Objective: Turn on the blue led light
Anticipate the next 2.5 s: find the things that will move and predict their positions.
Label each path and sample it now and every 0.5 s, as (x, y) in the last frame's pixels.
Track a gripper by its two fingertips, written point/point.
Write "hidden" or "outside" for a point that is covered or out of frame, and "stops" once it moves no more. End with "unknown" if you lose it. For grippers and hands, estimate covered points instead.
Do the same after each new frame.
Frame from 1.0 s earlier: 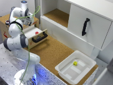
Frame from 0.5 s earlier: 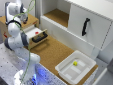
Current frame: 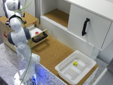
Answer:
gripper: (18, 17)/(11, 16) (14, 16)/(7, 15) (13, 17)/(7, 17) (11, 17)/(9, 17) (11, 19)/(11, 19) (12, 20)/(12, 20)

